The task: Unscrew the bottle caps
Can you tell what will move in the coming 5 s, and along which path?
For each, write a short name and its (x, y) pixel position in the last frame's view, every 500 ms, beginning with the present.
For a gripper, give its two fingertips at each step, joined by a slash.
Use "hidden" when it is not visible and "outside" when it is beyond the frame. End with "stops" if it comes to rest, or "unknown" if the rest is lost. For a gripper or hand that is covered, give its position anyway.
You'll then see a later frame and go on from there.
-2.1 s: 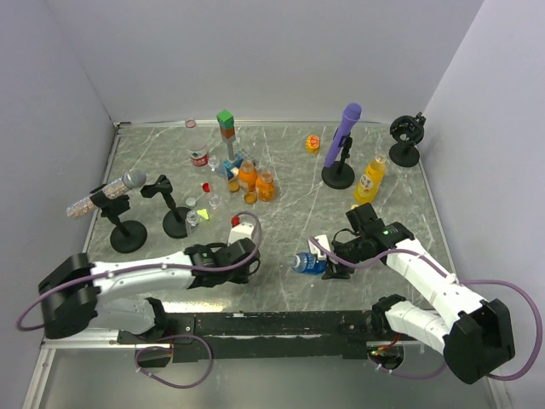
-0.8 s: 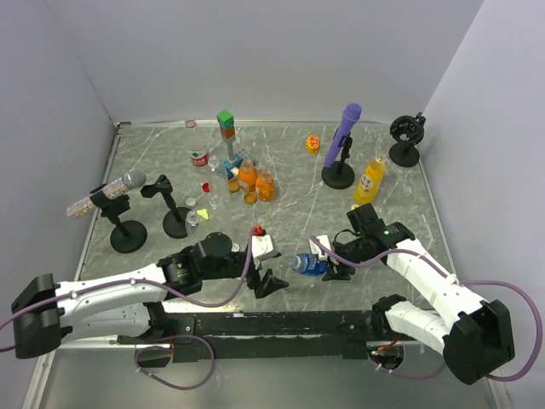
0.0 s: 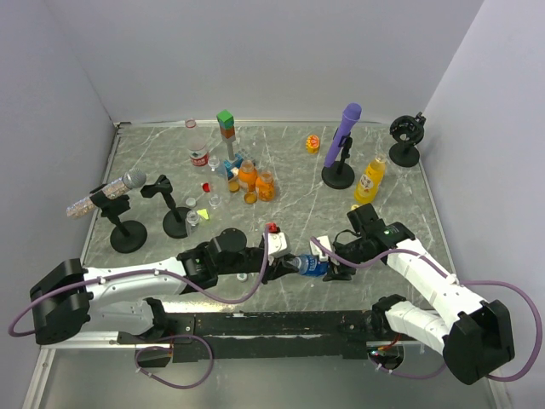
clear bottle with blue label: (308, 264) (302, 261) (278, 245) (258, 245) (253, 226) (252, 223) (251, 222) (257, 220) (271, 212) (311, 215) (316, 221)
robot's left gripper: (297, 263)/(298, 268) (291, 258)/(294, 265) (268, 242)/(273, 248) (248, 239)/(254, 245) (249, 219)/(254, 224) (248, 215)/(256, 222) (240, 212)/(257, 226) (243, 204)/(261, 218) (244, 198)/(262, 213) (248, 197)/(267, 211) (261, 203)/(283, 221)
robot's right gripper: (323, 280)/(320, 266) (323, 284)/(318, 253) (333, 263)/(339, 233) stops

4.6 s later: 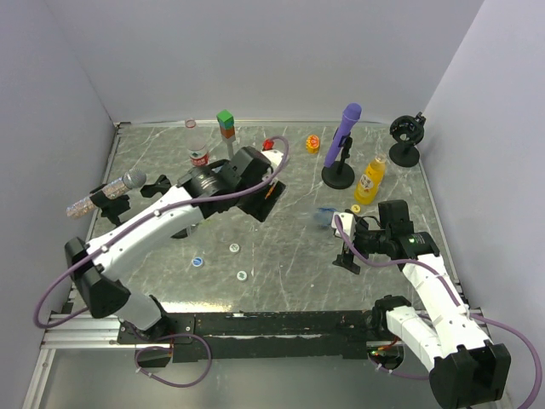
clear bottle with blue label: (324, 218) (314, 221) (308, 223) (308, 223) (308, 223) (306, 227) (305, 239) (303, 248) (300, 250) (281, 243) (260, 232)
robot's left gripper: (247, 195)/(268, 210) (266, 206)/(287, 224) (287, 219)/(298, 245) (294, 218)/(297, 244) (297, 213)/(298, 229) (292, 225)/(294, 232) (295, 251)/(296, 259) (293, 252)/(294, 260) (287, 252)/(290, 266) (238, 214)/(257, 245) (198, 215)/(223, 239)
robot's right gripper: (333, 262)/(338, 232) (338, 257)/(347, 229) (336, 256)/(344, 227) (337, 256)/(345, 228) (337, 258)/(345, 230) (338, 260)/(346, 231) (329, 251)/(325, 215) (313, 270)/(303, 237) (301, 263)/(295, 246) (288, 252)/(284, 237) (253, 236)/(254, 222)

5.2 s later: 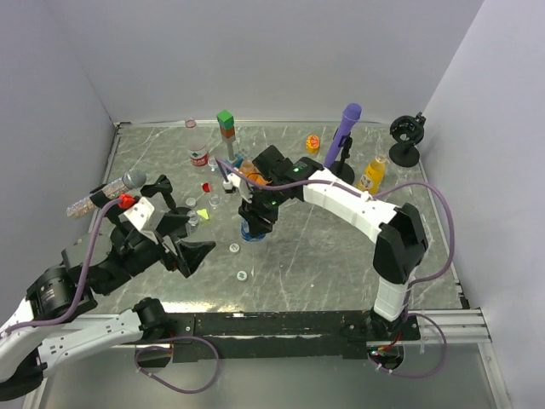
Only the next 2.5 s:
robot's left gripper: (191, 218)/(216, 241) (192, 221)/(217, 244) (197, 223)/(222, 246) (205, 219)/(230, 241) (216, 174)/(247, 187) (207, 150)/(238, 158)
robot's right gripper: (251, 236)/(253, 223) (249, 235)/(251, 222) (249, 240)/(253, 216) (265, 222)/(269, 193) (330, 205)/(352, 179) (369, 181)/(405, 175)

